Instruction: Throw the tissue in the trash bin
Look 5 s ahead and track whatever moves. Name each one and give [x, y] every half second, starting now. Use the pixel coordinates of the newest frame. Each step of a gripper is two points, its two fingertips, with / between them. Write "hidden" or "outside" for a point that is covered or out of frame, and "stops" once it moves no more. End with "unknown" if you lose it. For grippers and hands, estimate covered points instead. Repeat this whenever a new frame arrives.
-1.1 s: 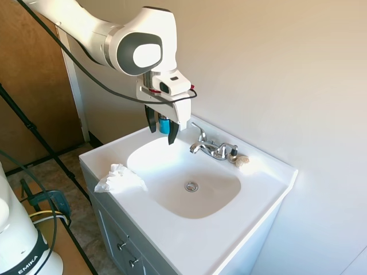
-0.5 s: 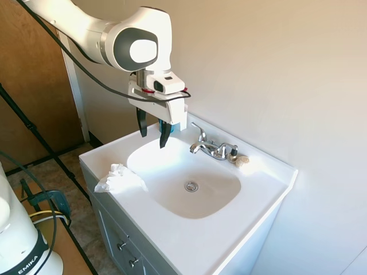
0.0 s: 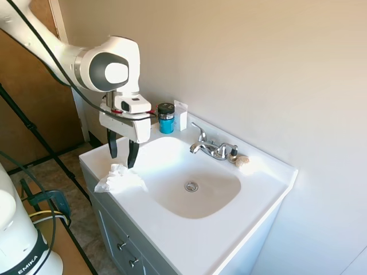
crumpled white tissue: [119, 180] [119, 180] [119, 181] [121, 182] [121, 162] [117, 128] [114, 117] [115, 122] [113, 125] [112, 128] hidden
white gripper with black fingers: [114, 158]/[130, 168] [114, 167]/[128, 178] [116, 173]/[128, 185] [120, 175]/[126, 182] [120, 155]/[124, 158] [112, 120]/[117, 123] [109, 110]/[113, 112] [110, 115]/[115, 117] [109, 118]/[114, 120] [107, 120]/[114, 123] [107, 121]/[116, 124]

